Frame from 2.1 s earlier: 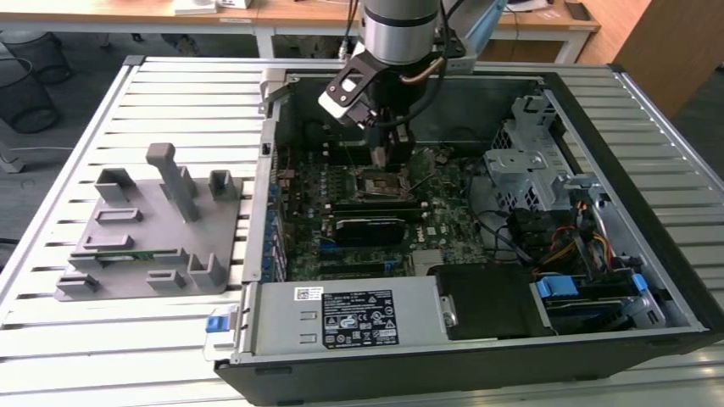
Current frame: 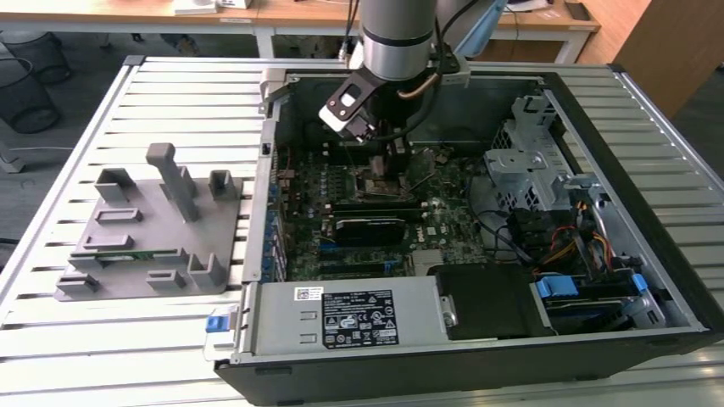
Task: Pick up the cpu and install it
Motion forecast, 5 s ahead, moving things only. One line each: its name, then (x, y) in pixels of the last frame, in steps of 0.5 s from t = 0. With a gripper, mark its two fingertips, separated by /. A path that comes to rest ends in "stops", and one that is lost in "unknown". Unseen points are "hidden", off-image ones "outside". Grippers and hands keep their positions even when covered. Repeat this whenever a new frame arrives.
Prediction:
square silver CPU: (387, 165) (386, 167) (385, 169) (384, 171) (383, 173) (382, 174) stops
gripper: (389, 183)/(384, 162) (387, 184)/(383, 163) (386, 186)/(382, 164) (385, 188)/(381, 167) (385, 189)/(380, 168) (384, 191)/(379, 170) (383, 193)/(379, 172) stops

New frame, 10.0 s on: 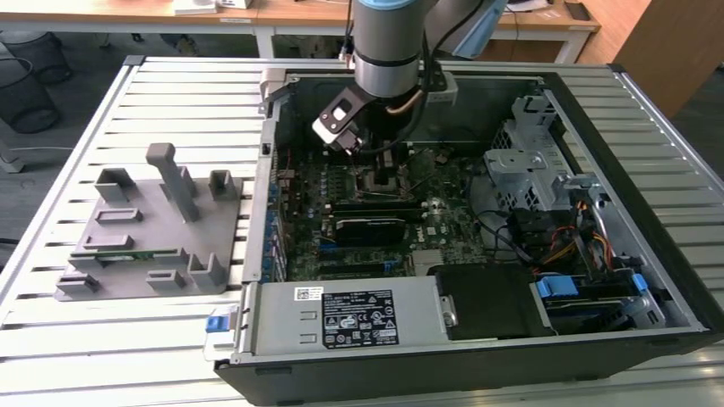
gripper: (380, 188)/(378, 175) (379, 182)/(379, 177) (379, 178)/(379, 177) (379, 176)/(379, 176) (379, 174)/(379, 174) (379, 172)/(379, 171) (379, 170)/(379, 169) (379, 167)/(379, 167) (379, 161)/(379, 161) (379, 155)/(379, 155) (380, 151)/(380, 150)

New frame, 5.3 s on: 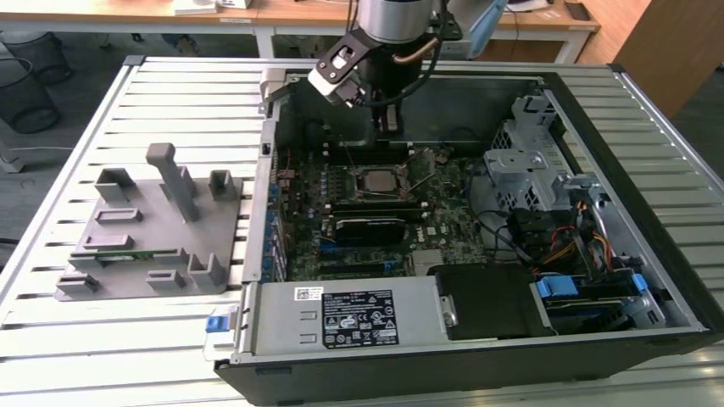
gripper: (380, 153)/(380, 153) (383, 155)/(383, 155) (393, 155)/(393, 155) (400, 155)/(400, 155) (401, 156)/(401, 156) (409, 156)/(409, 156) (415, 154)/(415, 154) (419, 155)/(419, 155) (422, 156)/(422, 156) stops

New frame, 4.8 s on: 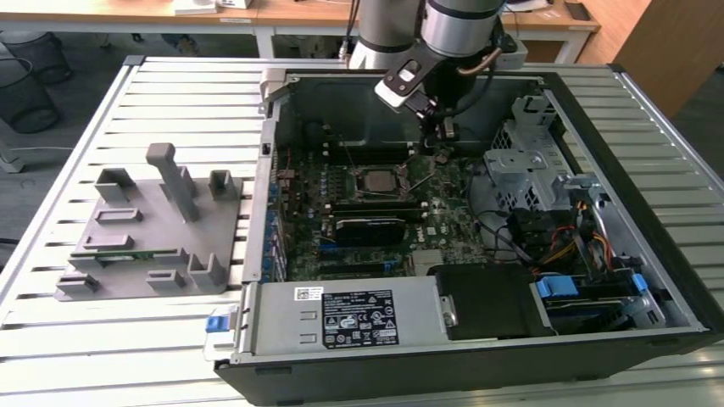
gripper: (425, 158)/(425, 158) (429, 158)/(428, 158) (432, 159)/(432, 159) (436, 159)/(436, 159) (439, 160)/(439, 160) (442, 161)/(442, 160) (443, 162)/(443, 162) (442, 164)/(442, 164) (441, 165)/(441, 165) stops

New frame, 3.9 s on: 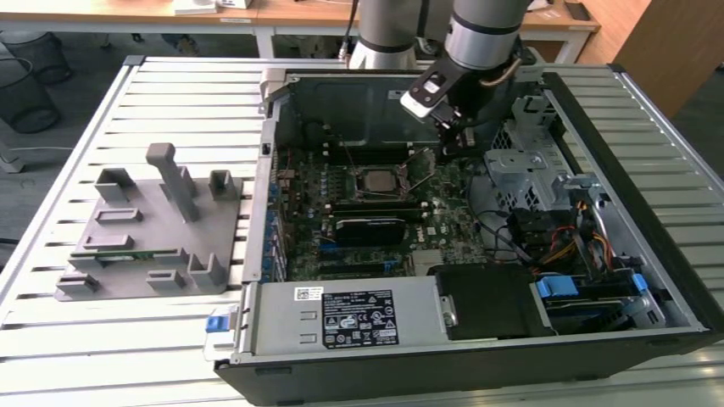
metal CPU socket retention frame: (419, 170) (417, 169) (416, 168) (415, 168) (414, 167) (411, 167) (408, 167) (405, 166) (401, 168) (393, 173) (386, 177)
gripper: (442, 165)/(442, 165) (439, 165)/(439, 164) (437, 164)/(437, 164) (434, 164)/(434, 163) (431, 163)/(431, 163) (427, 164)/(427, 163) (422, 164)/(422, 164) (418, 164)/(418, 164) (414, 165)/(414, 165) (411, 166)/(411, 165) (408, 167)/(408, 166)

